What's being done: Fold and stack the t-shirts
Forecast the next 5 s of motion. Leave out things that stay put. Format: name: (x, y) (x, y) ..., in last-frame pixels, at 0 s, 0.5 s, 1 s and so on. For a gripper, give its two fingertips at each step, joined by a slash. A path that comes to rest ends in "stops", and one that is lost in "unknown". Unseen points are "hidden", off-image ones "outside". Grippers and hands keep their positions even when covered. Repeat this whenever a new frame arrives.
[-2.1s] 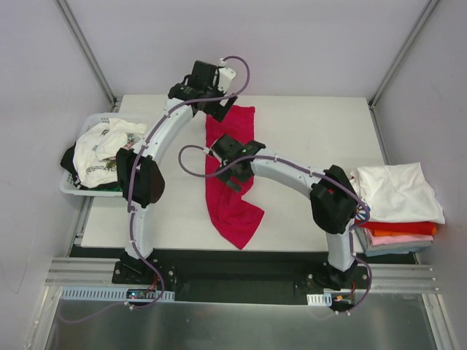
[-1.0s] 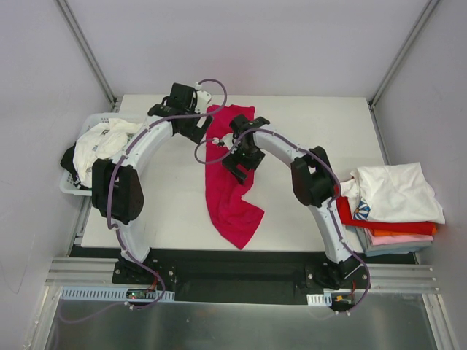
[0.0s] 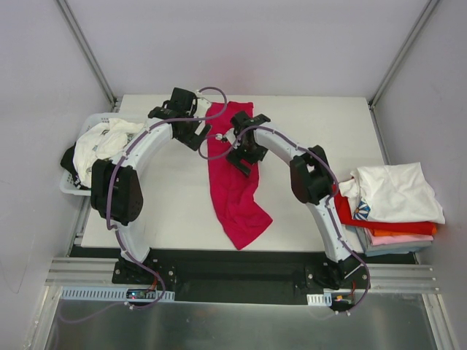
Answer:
crimson t-shirt: (235, 174) (241, 171) (247, 171) stops
robot's left gripper: (176, 132)/(196, 146) (176, 133)/(196, 147) (178, 134)/(198, 148) (186, 127)/(205, 141) (194, 131)/(212, 146) (200, 130)/(216, 146) (197, 131)/(214, 147) (196, 137)/(211, 153) stops
robot's right gripper: (248, 176)/(261, 161) (257, 172)/(271, 157) (262, 171)/(277, 157) (257, 184)/(269, 164) (278, 212)/(287, 189) (283, 236)/(286, 211) (278, 239)/(279, 214) (276, 240)/(275, 216) (277, 238)/(277, 215) (276, 230)/(276, 220) (271, 227)/(271, 226)

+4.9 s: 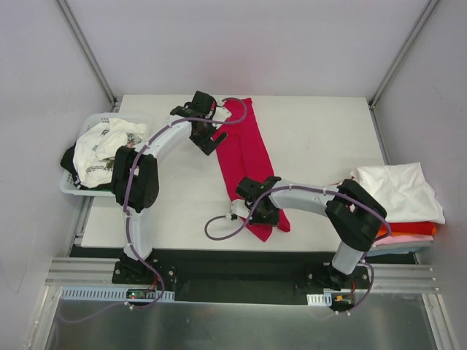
crimson t-shirt: (246, 168) (239, 176) (236, 174) (236, 167) (236, 157) stops
robot's left gripper: (193, 136)/(210, 152) (193, 135)/(209, 152) (189, 132)/(205, 149) (180, 131)/(197, 147) (176, 132)/(194, 148) (173, 130)/(191, 147) (173, 131)/(191, 148) (172, 130)/(190, 147) (172, 131)/(190, 148) (172, 131)/(190, 148) (167, 130)/(185, 146)
robot's right gripper: (273, 225)/(273, 224) (255, 239)/(254, 238) (240, 232)/(240, 231) (241, 211)/(241, 211) (246, 188)/(246, 187) (251, 170)/(251, 170) (251, 163)/(251, 162) (248, 167)/(249, 158) (248, 168)/(249, 156) (242, 176)/(244, 163) (238, 178)/(239, 164)

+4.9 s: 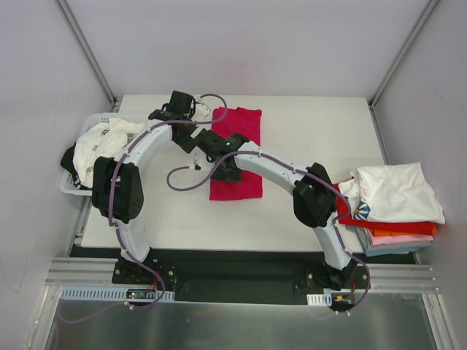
robot's left gripper: (169, 131)/(188, 147) (164, 129)/(183, 145) (164, 128)/(183, 144) (164, 130)/(183, 146) (164, 130)/(183, 146) (161, 130)/(180, 145) (159, 129)/(179, 144) (162, 130)/(182, 145) (166, 133)/(185, 147) stops
robot's right gripper: (240, 177)/(241, 163) (235, 177)/(237, 164) (237, 173)/(238, 168) (237, 166)/(237, 166) (234, 157)/(234, 156) (229, 155)/(230, 151) (227, 156)/(226, 141) (235, 153)/(236, 130) (243, 170)/(247, 146) (242, 192)/(247, 168) (243, 203)/(246, 180)

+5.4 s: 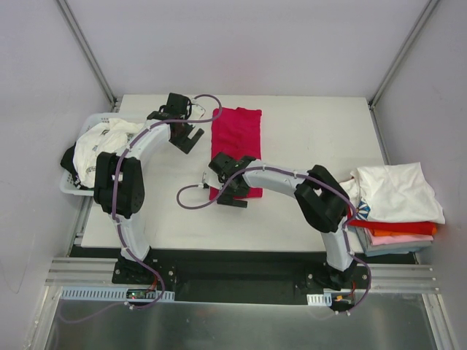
crimson t-shirt: (236, 154) (236, 154) (236, 157) (236, 164) (234, 181) (233, 198) (232, 196) (233, 183) (233, 177) stops
robot's right gripper: (243, 202)/(246, 180) (241, 199)/(244, 178) (242, 192)/(242, 191) (240, 212)/(240, 212) (239, 244)/(239, 244) (237, 251)/(237, 251) (231, 217)/(231, 217) (234, 196)/(234, 196) (241, 180)/(241, 180) (242, 182)/(242, 182) (240, 177)/(240, 177)

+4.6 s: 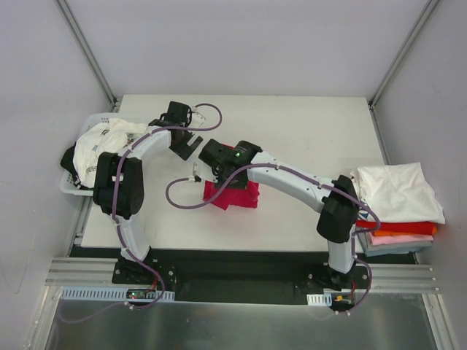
crimson t-shirt: (233, 176) (233, 175) (233, 173) (234, 169) (234, 166) stops
robot's left gripper: (167, 140)/(184, 155) (167, 140)/(184, 155) (166, 140)/(184, 155) (165, 140)/(183, 155) (165, 141)/(183, 156) (163, 139)/(181, 154) (149, 124)/(169, 137) (146, 123)/(167, 136) (143, 125)/(165, 138) (148, 126)/(169, 139) (182, 120)/(201, 137)
robot's right gripper: (242, 182)/(242, 182) (240, 172)/(240, 172) (243, 163)/(243, 163) (247, 159)/(247, 159) (245, 154)/(245, 154) (242, 151)/(243, 143) (242, 140)/(243, 128) (245, 129)/(248, 116) (241, 141)/(244, 127) (234, 164)/(239, 147) (251, 170)/(257, 154)

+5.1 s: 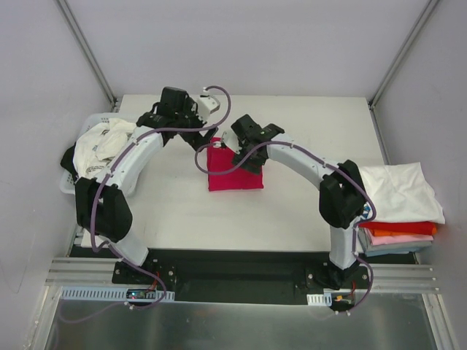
robot's left gripper: (193, 125)/(209, 144) (205, 142)/(219, 159) (217, 137)/(229, 155) (215, 143)/(227, 160) (210, 144)/(223, 161) (209, 131)/(223, 148) (188, 127)/(204, 145) (172, 130)/(190, 146) (170, 134)/(188, 150) stops
robot's right gripper: (256, 170)/(263, 154) (267, 178)/(274, 161) (274, 178)/(281, 162) (275, 179)/(282, 163) (275, 181)/(283, 164) (268, 184)/(276, 164) (260, 189)/(266, 166) (249, 195)/(253, 172) (244, 189)/(247, 167) (245, 182)/(250, 160) (241, 186)/(246, 165)

